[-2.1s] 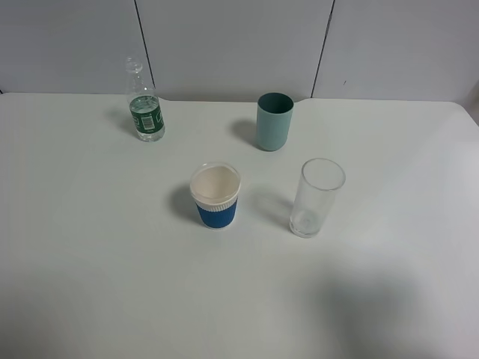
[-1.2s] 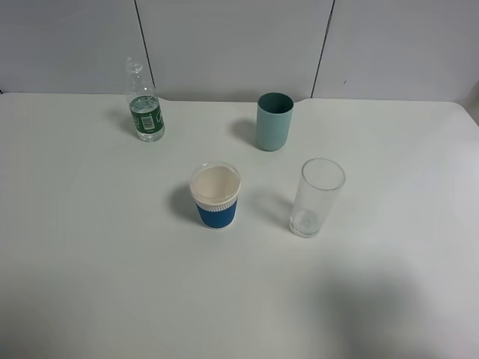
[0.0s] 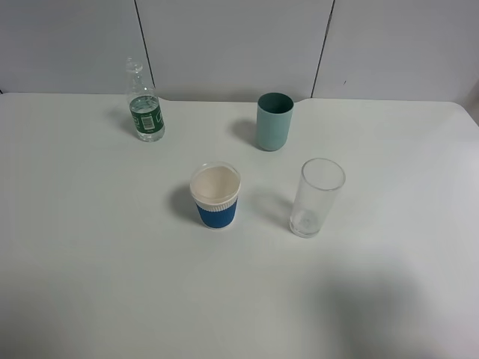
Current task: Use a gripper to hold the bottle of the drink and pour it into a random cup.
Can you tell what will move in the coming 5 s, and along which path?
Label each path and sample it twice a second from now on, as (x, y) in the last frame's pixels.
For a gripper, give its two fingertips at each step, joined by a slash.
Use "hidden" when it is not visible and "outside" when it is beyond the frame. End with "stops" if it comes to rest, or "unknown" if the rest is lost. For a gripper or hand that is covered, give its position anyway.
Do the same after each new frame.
black robot gripper: outside outside outside outside outside (10, 129)/(0, 107) (60, 135)/(27, 110) (95, 137)/(71, 116) (117, 135)/(92, 116) (136, 134)/(107, 115) (154, 132)/(122, 114)

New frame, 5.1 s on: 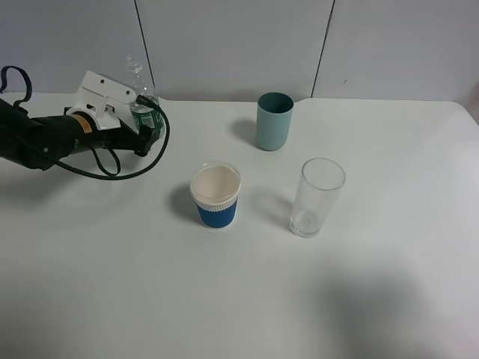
clear plastic bottle with green label: (144, 103) (144, 103) (144, 103) (144, 103) (144, 103) (144, 103) (149, 91) (156, 74) (165, 61) (172, 58) (178, 56)
black robot gripper: (159, 132)/(126, 114) (166, 119)/(129, 106) (170, 112)/(131, 104) (172, 112)/(132, 105) (172, 114)/(133, 107) (163, 111)/(135, 109) (165, 101)/(138, 98) (171, 88)/(143, 80) (180, 79)/(152, 68) (187, 76)/(158, 65) (191, 74)/(162, 61)

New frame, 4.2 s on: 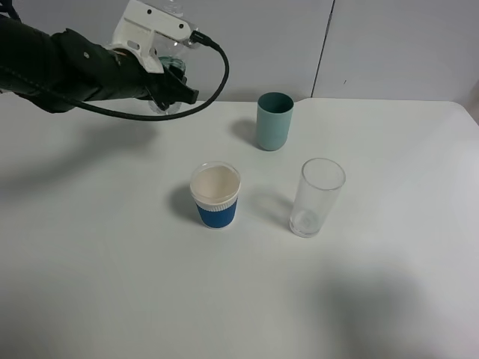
clear plastic bottle with green label: (169, 59) (175, 57) (181, 55) (194, 58) hidden hidden hidden hidden hidden hidden hidden
black robot gripper: (185, 77)/(156, 67) (189, 75)/(160, 63) (193, 73)/(164, 59) (199, 77)/(177, 54) (206, 80)/(189, 53) (208, 82)/(196, 53) (209, 83)/(197, 53) (213, 73)/(202, 44) stops

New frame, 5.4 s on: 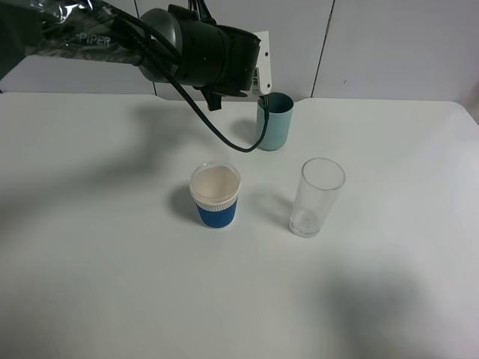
black robot gripper: (210, 72)/(207, 41) (208, 64)/(207, 34) (207, 57)/(207, 26) (207, 53)/(209, 23) (207, 52)/(210, 21) (207, 55)/(211, 25) (207, 55)/(212, 25) (207, 55)/(212, 25) (206, 54)/(211, 25) stops

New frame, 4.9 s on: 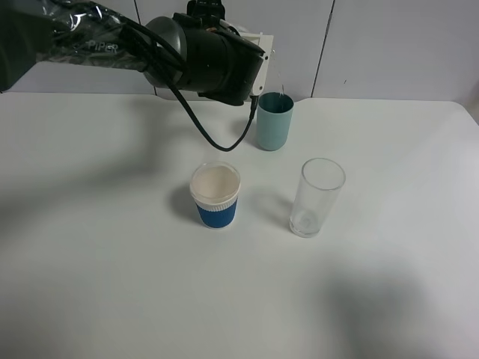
black robot gripper: (204, 54)/(210, 24) (203, 53)/(210, 23) (202, 53)/(209, 23) (202, 53)/(209, 23) (202, 53)/(210, 23) (202, 53)/(210, 23) (202, 53)/(210, 23) (202, 53)/(210, 23) (200, 48)/(209, 18) (199, 43)/(209, 13) (197, 39)/(208, 10)

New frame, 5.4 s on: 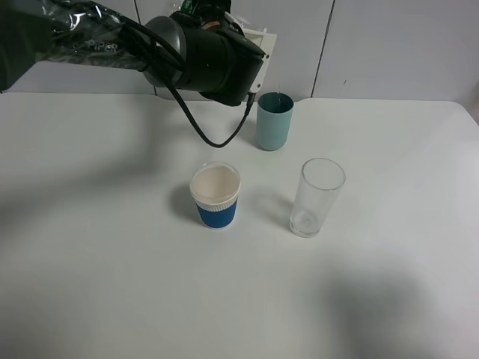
clear plastic bottle with green label: (215, 31) (213, 33) (211, 35) (210, 36) (210, 32) (212, 25) (217, 15) (223, 8) (222, 13) hidden hidden
black robot gripper: (196, 36)/(208, 7) (194, 37)/(207, 9) (192, 38)/(206, 10) (190, 39)/(205, 11) (191, 34)/(206, 7) (192, 28)/(208, 1) (198, 18)/(214, 0) (203, 10)/(220, 0) (203, 17)/(216, 0) outside outside

